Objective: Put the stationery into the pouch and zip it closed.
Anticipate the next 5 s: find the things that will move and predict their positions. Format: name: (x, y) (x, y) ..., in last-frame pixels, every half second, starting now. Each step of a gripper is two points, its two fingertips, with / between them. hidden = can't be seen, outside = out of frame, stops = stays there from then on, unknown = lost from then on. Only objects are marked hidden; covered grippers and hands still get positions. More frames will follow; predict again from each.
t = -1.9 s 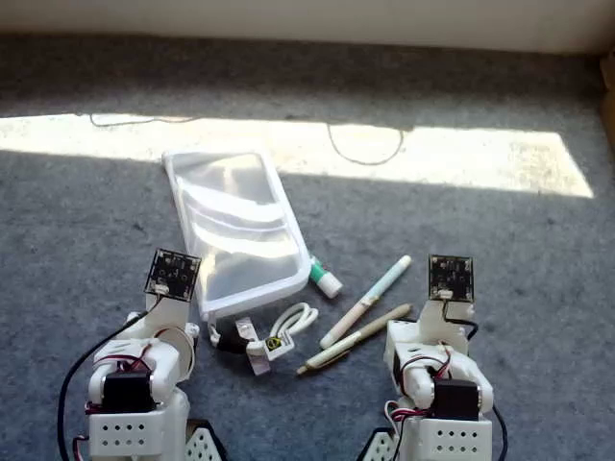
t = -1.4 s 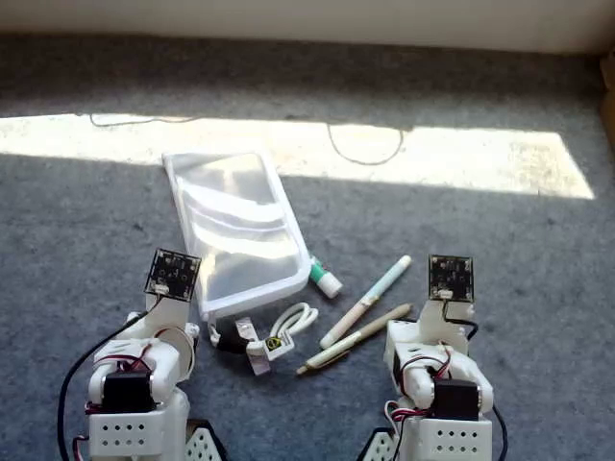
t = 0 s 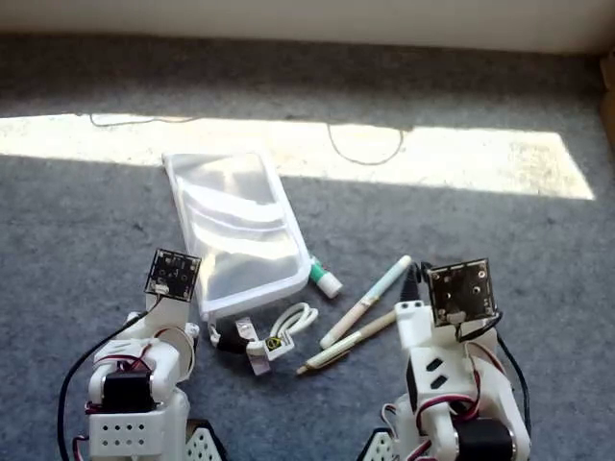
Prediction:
right gripper: (413, 263)/(423, 262) (378, 279)/(394, 275) (329, 318)/(345, 301) (292, 343)/(306, 319) (270, 351)/(283, 324) (247, 358)/(259, 329) (247, 355)/(258, 332) (248, 352)/(254, 339) (254, 354)/(260, 342) (281, 335)/(288, 324) (304, 334)/(312, 321)

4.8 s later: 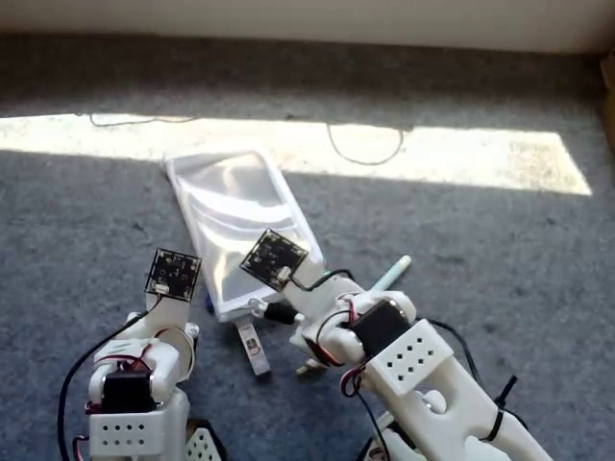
right gripper: (298, 324)/(305, 313) (313, 350)/(324, 333) (293, 352)/(308, 330) (278, 352)/(296, 326) (273, 348)/(291, 322) (273, 344)/(291, 318) (273, 340)/(290, 317) (270, 339)/(284, 321) (271, 337)/(280, 325) stops

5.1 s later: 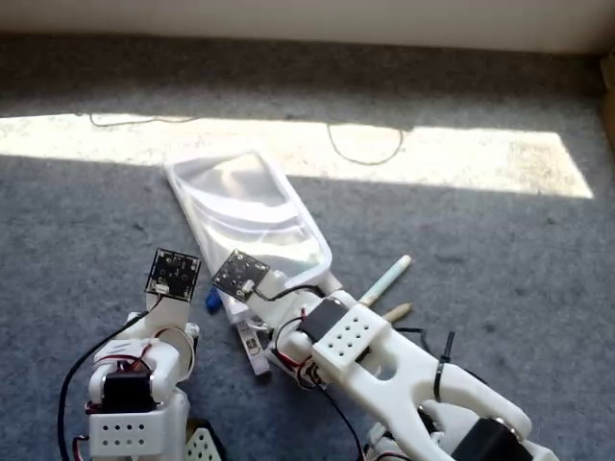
translucent zipper pouch: (248, 227) (248, 220) (247, 213) (247, 206) (245, 205) (245, 205) (245, 205) (245, 201) (245, 195) stops
left gripper: (170, 293)/(180, 294) (170, 293)/(180, 294) (170, 293)/(180, 294) (170, 293)/(180, 294) (160, 276)/(170, 277) (152, 273)/(183, 269) (161, 274)/(208, 271) (181, 272)/(233, 274) (177, 262)/(229, 262) stops
right gripper: (274, 334)/(283, 323) (270, 316)/(279, 305) (266, 297)/(275, 287) (262, 279)/(272, 270) stops

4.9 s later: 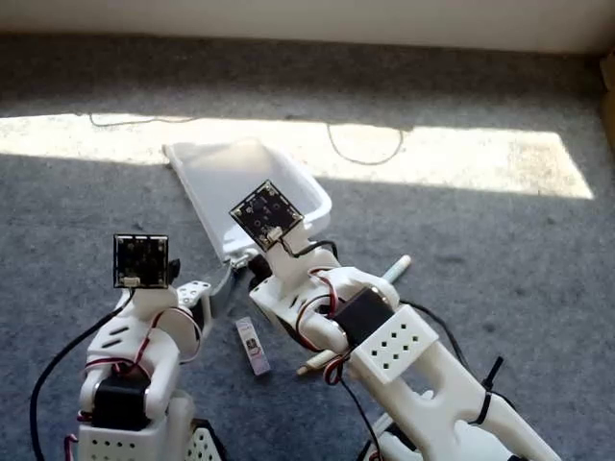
translucent zipper pouch: (245, 196) (245, 194) (244, 195) (243, 197) (241, 201) (239, 204) (235, 204) (237, 204) (246, 204) (255, 204) (244, 206)
left gripper: (177, 260)/(229, 261) (172, 255)/(224, 254) (172, 255)/(222, 254) (173, 256)/(211, 254) (175, 256)/(197, 255) (177, 256)/(184, 255) (170, 256)/(177, 255) (167, 255)/(175, 254) (167, 255)/(193, 254) (167, 255)/(216, 255) (166, 251)/(197, 251)
right gripper: (259, 275)/(269, 266) (261, 278)/(271, 269) (262, 278)/(272, 270) (276, 274)/(285, 265) (292, 267)/(302, 260) (308, 261)/(319, 255) (326, 253)/(336, 247) (329, 244)/(341, 238) stops

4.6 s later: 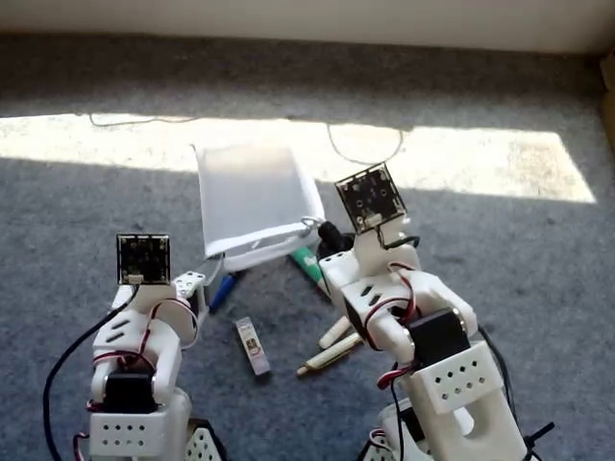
translucent zipper pouch: (257, 205) (241, 207) (231, 210) (230, 215) (229, 220) (228, 216) (227, 211) stops
left gripper: (167, 255)/(221, 255) (166, 250)/(192, 249) (162, 244)/(171, 243) (155, 236)/(165, 235) (148, 228)/(158, 227) (147, 220)/(157, 219) (147, 211)/(157, 210) (147, 206)/(157, 205) stops
right gripper: (329, 242)/(340, 236) (328, 241)/(340, 236) (329, 242)/(344, 235) (331, 246)/(355, 235) (333, 249)/(366, 235) (345, 250)/(381, 238) (360, 250)/(398, 241) (371, 240)/(411, 243) (371, 253)/(409, 261) (373, 261)/(408, 273) (379, 259)/(406, 272)

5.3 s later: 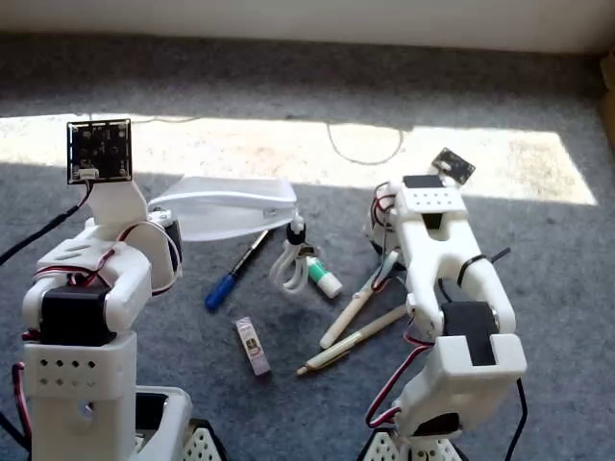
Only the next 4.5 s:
pastel blue and pink pen: (361, 297) (360, 295) (352, 289) (352, 284) (354, 289) (353, 295) (350, 286) (346, 273) (327, 274) (306, 290)
right gripper: (383, 256)/(401, 267) (382, 255)/(397, 265) (380, 247)/(395, 258) (379, 237)/(393, 249) (378, 246)/(394, 257) (377, 252)/(391, 262) (373, 240)/(387, 249) (368, 223)/(382, 231) (345, 221)/(359, 227) (309, 232)/(323, 233)

